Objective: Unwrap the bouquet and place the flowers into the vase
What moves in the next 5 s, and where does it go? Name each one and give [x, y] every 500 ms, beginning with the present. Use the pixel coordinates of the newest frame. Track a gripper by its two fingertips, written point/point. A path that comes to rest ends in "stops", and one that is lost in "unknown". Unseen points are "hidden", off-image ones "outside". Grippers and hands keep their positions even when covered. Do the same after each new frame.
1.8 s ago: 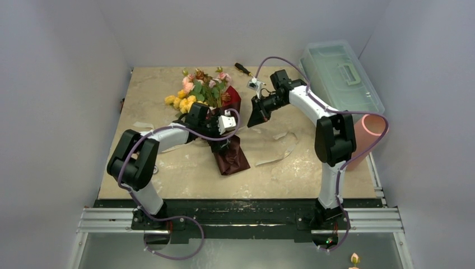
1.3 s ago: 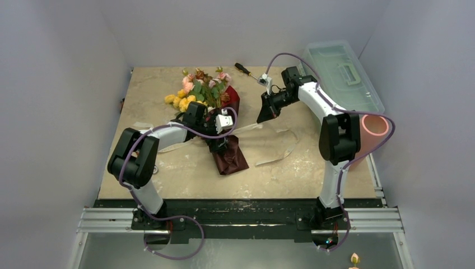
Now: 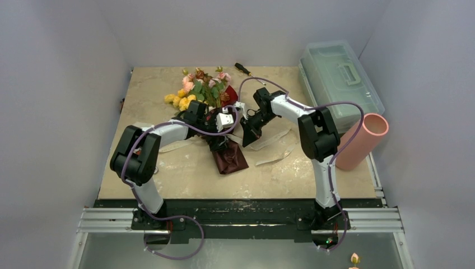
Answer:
robot's left gripper: [222, 129]/[226, 147] [224, 129]/[227, 147] [224, 129]/[228, 147] [224, 128]/[228, 146] [228, 101]/[236, 119] [206, 129]/[208, 137] [204, 136]/[206, 147] [208, 136]/[208, 137] [213, 114]/[213, 114] [214, 111]/[215, 112] [213, 106]/[214, 106]
robot's right gripper: [243, 146]/[243, 145] [245, 123]/[245, 123] [245, 128]/[245, 128] [245, 128]/[245, 128] [245, 131]/[250, 123] [226, 129]/[232, 118] [225, 138]/[231, 126] stops

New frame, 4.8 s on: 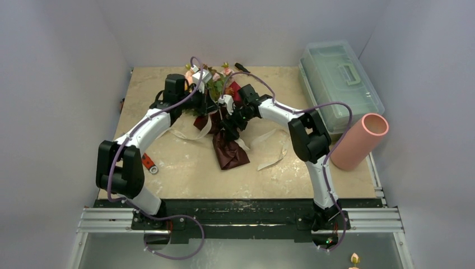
cream ribbon: [231, 135] [232, 137] [234, 139] [235, 140] [237, 143] [238, 144] [238, 145] [239, 145] [239, 144] stops
robot's left gripper: [219, 106]/[219, 107] [206, 110]/[206, 110] [202, 107]/[208, 114] [221, 121]/[224, 128] [227, 125]/[230, 146] [231, 129]/[233, 148] stops
robot's right gripper: [227, 141]/[233, 128] [226, 142]/[232, 130] [230, 136]/[237, 126] [229, 130]/[235, 123] [246, 137]/[250, 130] [245, 147]/[247, 140] [249, 155]/[249, 148] [252, 157]/[252, 149] [257, 150]/[257, 150] [260, 150]/[262, 141] [259, 154]/[261, 143]

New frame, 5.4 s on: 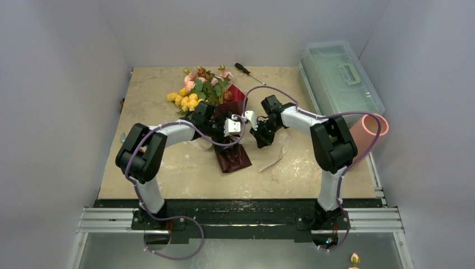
cream ribbon: [241, 140] [243, 133] [243, 131] [245, 127] [244, 130] [242, 133] stops
robot's left gripper: [232, 128]/[232, 148] [231, 129]/[230, 149] [229, 130]/[228, 150] [231, 129]/[228, 149] [228, 128]/[228, 147] [229, 102]/[235, 122] [223, 116]/[225, 124] [222, 136]/[223, 140] [222, 140]/[223, 145] [226, 117]/[229, 125] [226, 118]/[226, 129]
robot's right gripper: [259, 148]/[259, 147] [250, 126]/[250, 126] [250, 116]/[250, 116] [247, 101]/[247, 101] [256, 113]/[258, 112] [255, 120]/[263, 114] [237, 139]/[245, 135] [233, 138]/[242, 137] [231, 135]/[237, 134] [234, 136]/[235, 136] [235, 136]/[235, 136]

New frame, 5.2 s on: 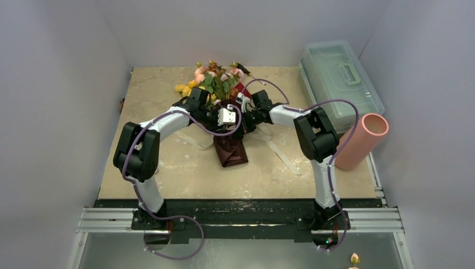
robot's left gripper: [225, 123]/[225, 130] [227, 120]/[227, 120] [221, 109]/[221, 110] [219, 93]/[227, 107] [226, 117]/[227, 121] [226, 127]/[227, 128] [228, 124]/[228, 126] [227, 123]/[227, 125] [227, 122]/[227, 122] [220, 117]/[221, 117] [221, 105]/[224, 108]

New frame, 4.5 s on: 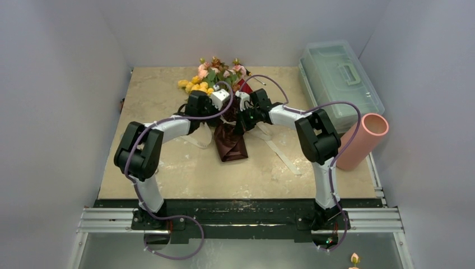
robot's left gripper: [219, 116]/[220, 116] [222, 105]/[225, 109] [229, 117]/[230, 121] [228, 123]/[229, 126] [226, 121]/[227, 121] [219, 116]/[220, 116] [216, 107]/[219, 110] [228, 116]/[229, 120] [228, 120]/[229, 124] [228, 123]/[228, 124] [217, 113]/[217, 113]

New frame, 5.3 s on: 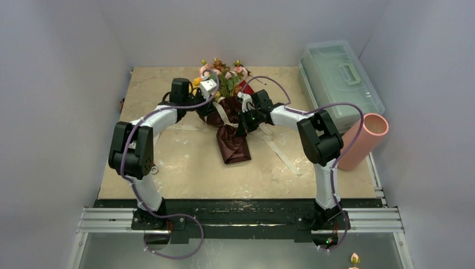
robot's left gripper: [216, 108]/[218, 110] [227, 122]/[227, 126] [228, 122]/[228, 125] [229, 124]/[228, 125] [227, 122]/[228, 123] [219, 116]/[220, 116] [218, 110]/[219, 112] [212, 109]/[214, 116] [224, 123]/[225, 127] [227, 128]/[227, 131] [227, 127]/[228, 131]
robot's right gripper: [238, 134]/[238, 134] [238, 134]/[238, 134] [238, 135]/[238, 134] [238, 135]/[238, 135] [238, 134]/[239, 134] [237, 134]/[238, 134] [237, 139]/[243, 136] [244, 140]/[250, 137] [233, 122]/[237, 120] [230, 130]/[234, 129] [230, 130]/[234, 128]

